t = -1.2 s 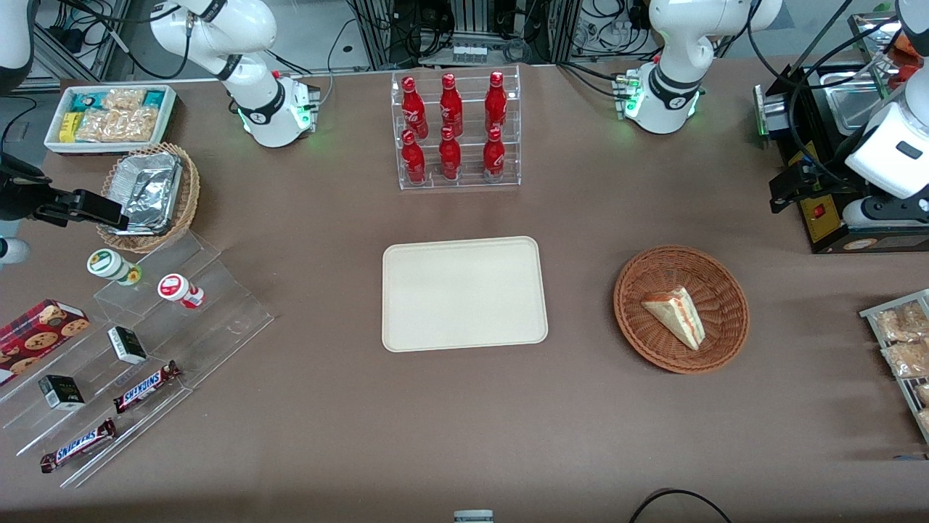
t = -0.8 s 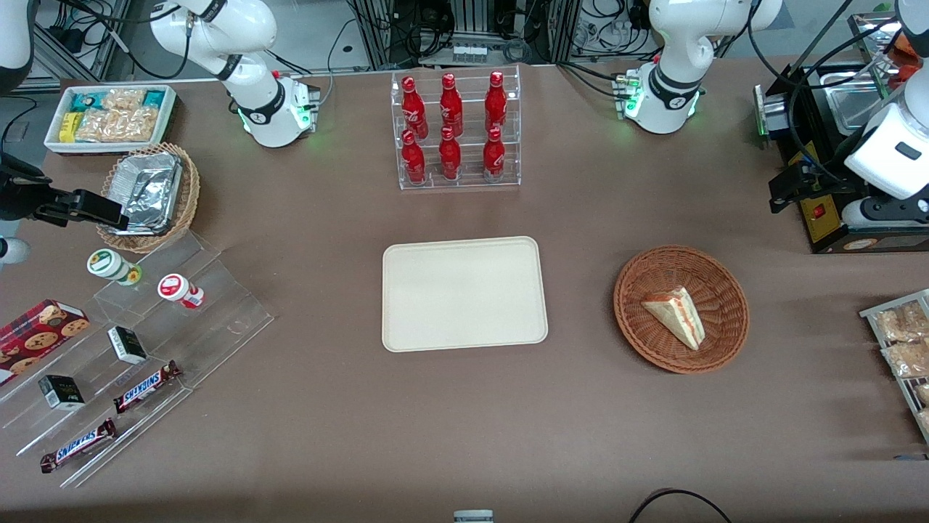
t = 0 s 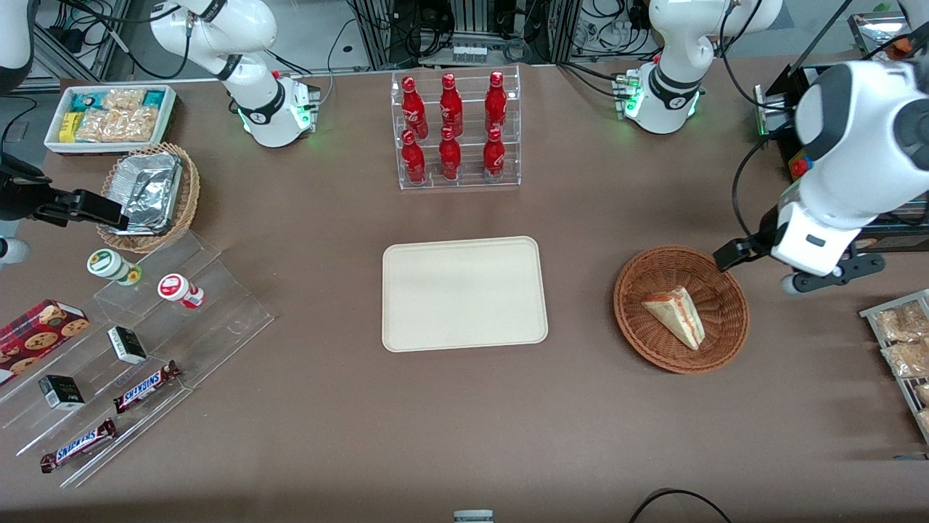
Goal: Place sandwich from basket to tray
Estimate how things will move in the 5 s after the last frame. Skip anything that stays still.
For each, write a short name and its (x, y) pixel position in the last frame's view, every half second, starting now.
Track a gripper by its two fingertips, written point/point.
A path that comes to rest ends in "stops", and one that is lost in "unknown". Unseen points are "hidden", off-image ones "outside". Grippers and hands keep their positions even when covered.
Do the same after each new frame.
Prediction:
triangular sandwich: (676, 315) (676, 315) (676, 315) (676, 315) (676, 315) (676, 315) (687, 314) (637, 294) (583, 283) (530, 286) (477, 289)
gripper: (721, 267)/(768, 253) (695, 281)/(732, 260) (677, 293)/(707, 270) (670, 299)/(699, 276) (665, 306)/(694, 284) (667, 307)/(685, 292) (682, 300)/(689, 295) (662, 269)/(669, 266) (558, 250)/(565, 249) (489, 258)/(496, 258) (469, 266)/(475, 266)

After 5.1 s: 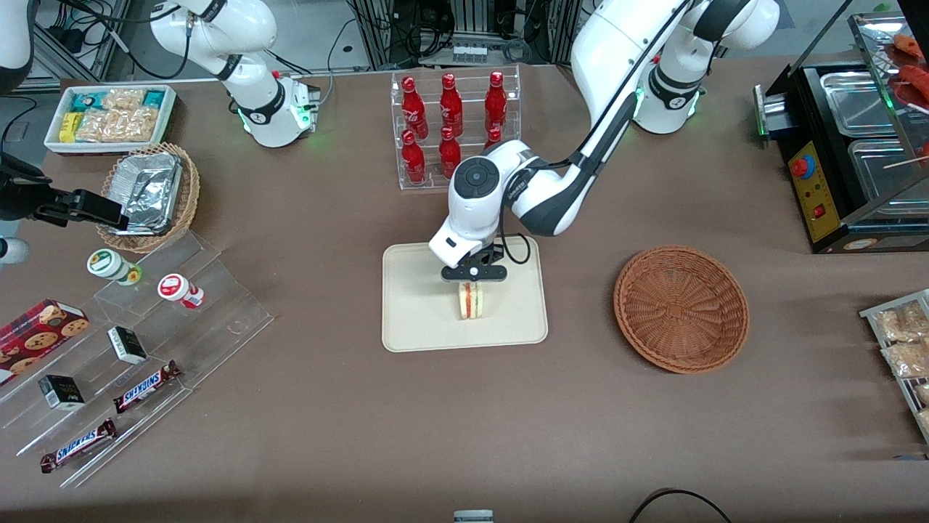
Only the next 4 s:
gripper: (468, 268)/(474, 268) (464, 267)/(472, 267) (449, 270)/(483, 269) (467, 272)/(509, 263) (550, 260)/(598, 244) (669, 239)/(725, 229) (763, 224)/(822, 222) (767, 215)/(827, 218) (770, 213)/(832, 217)

